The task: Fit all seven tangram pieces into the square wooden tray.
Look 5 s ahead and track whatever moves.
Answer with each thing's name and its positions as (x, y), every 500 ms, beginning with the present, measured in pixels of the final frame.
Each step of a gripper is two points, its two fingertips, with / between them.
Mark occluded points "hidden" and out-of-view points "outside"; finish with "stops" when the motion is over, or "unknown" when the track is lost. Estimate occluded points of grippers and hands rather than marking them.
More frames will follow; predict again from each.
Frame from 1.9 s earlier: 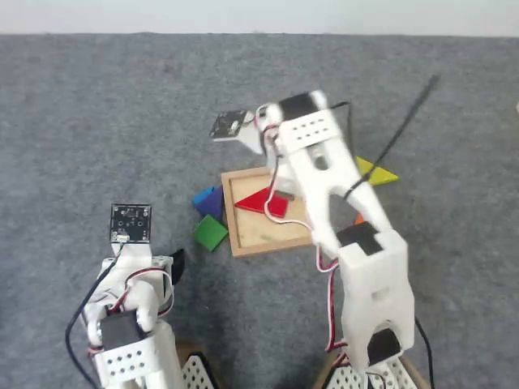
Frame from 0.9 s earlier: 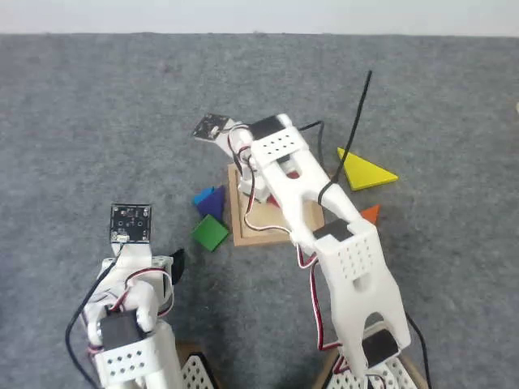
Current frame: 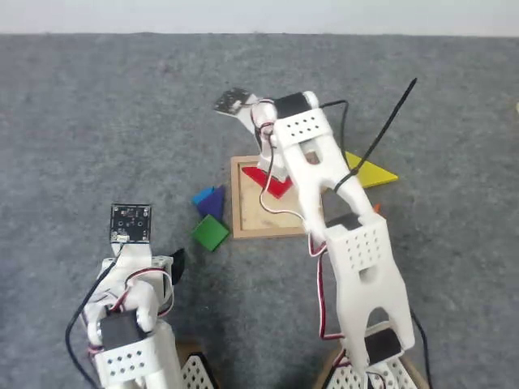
yellow triangle: (363, 172) (363, 172) (363, 172) (363, 172) (363, 172) (363, 172) (363, 177) (362, 183) (361, 188) stops
right gripper: (284, 174)/(289, 169) (284, 172)/(289, 167) (320, 154)/(326, 149) (357, 160)/(362, 148) (369, 190)/(372, 164) (365, 192)/(370, 159) (362, 195)/(367, 163) (358, 197)/(365, 168) (346, 192)/(358, 170) (337, 191)/(353, 171) (336, 190)/(352, 171)

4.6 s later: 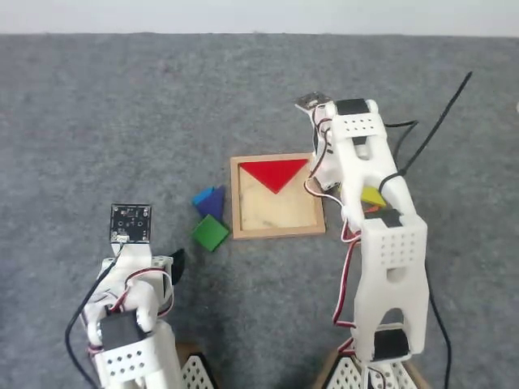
yellow triangle: (360, 190) (359, 189) (358, 189) (347, 189) (295, 190) (253, 192) (252, 198) (250, 204) stops
right gripper: (336, 190)/(352, 171) (336, 190)/(352, 170) (336, 190)/(351, 170) (329, 192)/(342, 170) (293, 201)/(298, 175) (265, 206)/(263, 177) (265, 194)/(263, 170) (265, 182)/(264, 162) (268, 181)/(271, 168) (269, 214)/(277, 207) (254, 226)/(260, 220)

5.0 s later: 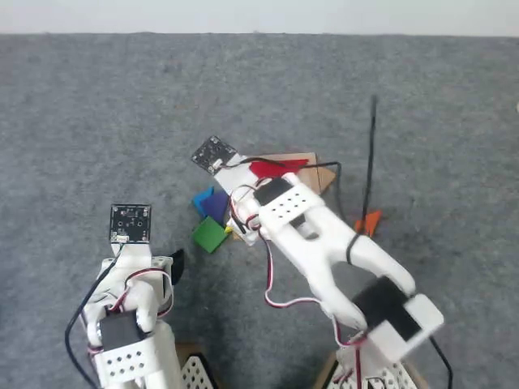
yellow triangle: (249, 207) (249, 207) (247, 205) (248, 196) (250, 193) (253, 194) stops
right gripper: (254, 226)/(260, 220) (260, 220)/(267, 214) (259, 218)/(265, 212) (266, 205)/(273, 200) (263, 200)/(270, 196) (254, 201)/(260, 196) (255, 204)/(261, 199) (272, 212)/(279, 208) (289, 220)/(296, 216) (350, 226)/(363, 223) (366, 233)/(384, 230)

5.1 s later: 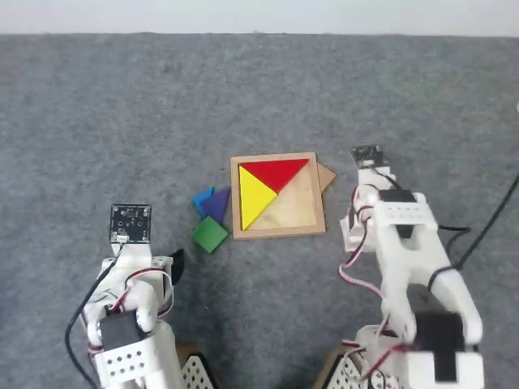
right gripper: (367, 235)/(385, 232) (363, 229)/(383, 227) (360, 224)/(381, 222) (385, 225)/(403, 228) (373, 224)/(394, 226) (367, 226)/(387, 227) (373, 224)/(392, 226) (370, 222)/(388, 223) (367, 219)/(385, 220) (361, 215)/(378, 217) (354, 211)/(370, 215)

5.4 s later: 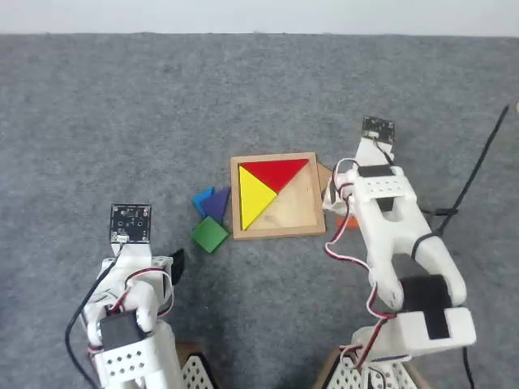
orange parallelogram: (356, 214) (372, 222) (391, 232) (404, 230) (407, 229) (405, 234) (405, 236) (406, 238) (413, 242) (430, 245) (438, 246)
right gripper: (349, 207)/(364, 212) (367, 215)/(383, 220) (387, 224)/(402, 229) (434, 219)/(449, 224) (409, 229)/(426, 233) (396, 232)/(415, 234) (397, 228)/(416, 231) (401, 223)/(419, 227) (405, 231)/(424, 235) (422, 237)/(440, 242) (426, 239)/(446, 244)

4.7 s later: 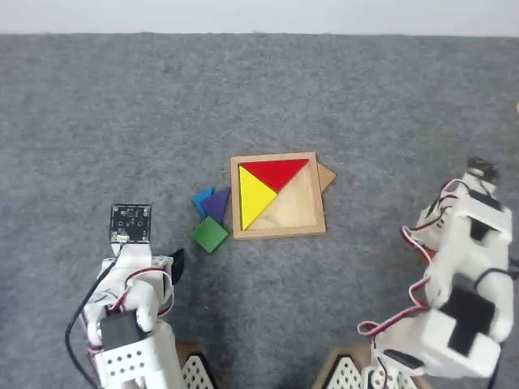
right gripper: (431, 239)/(449, 245) (424, 240)/(444, 244) (423, 241)/(444, 241) (424, 237)/(444, 235) (429, 233)/(448, 230) (419, 241)/(438, 238) (417, 245)/(435, 242) (431, 247)/(450, 246) (437, 246)/(456, 246) (434, 243)/(453, 244) (422, 240)/(440, 239)

